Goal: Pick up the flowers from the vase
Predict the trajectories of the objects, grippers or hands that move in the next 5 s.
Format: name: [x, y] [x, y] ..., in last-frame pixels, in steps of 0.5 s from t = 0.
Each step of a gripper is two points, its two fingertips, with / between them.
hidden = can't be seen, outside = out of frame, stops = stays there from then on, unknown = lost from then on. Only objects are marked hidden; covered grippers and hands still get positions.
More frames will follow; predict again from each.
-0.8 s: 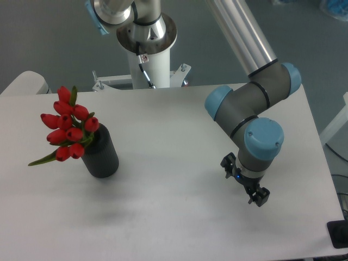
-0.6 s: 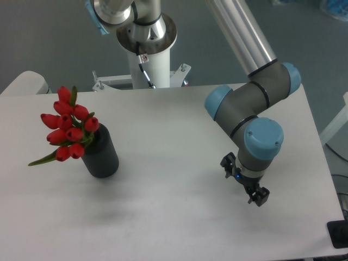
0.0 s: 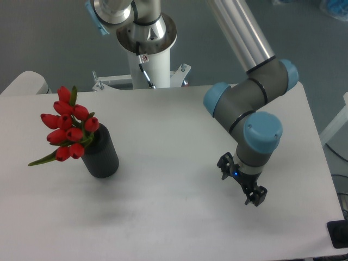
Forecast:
red tulip bouquet: [71, 129] [71, 129] [71, 129] [71, 129] [71, 129] [71, 129] [72, 130] [74, 130] [79, 128] [84, 124] [97, 120]
gripper: [249, 200]/[228, 178] [218, 193]/[197, 170] [175, 166]/[154, 142] [140, 142]/[121, 118] [109, 136]/[93, 110] [93, 145]/[79, 117] [82, 146]/[70, 122] [82, 140]/[80, 136] [78, 136]/[76, 132] [80, 134]/[77, 130] [88, 129]/[85, 125]

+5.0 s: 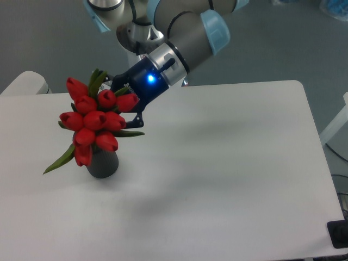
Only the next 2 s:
red tulip bouquet: [97, 120] [107, 120] [156, 169] [192, 197] [208, 196]
gripper: [88, 129]/[85, 125] [96, 132]/[92, 127] [159, 174]/[154, 171] [203, 188]/[200, 186] [222, 184]/[219, 182]

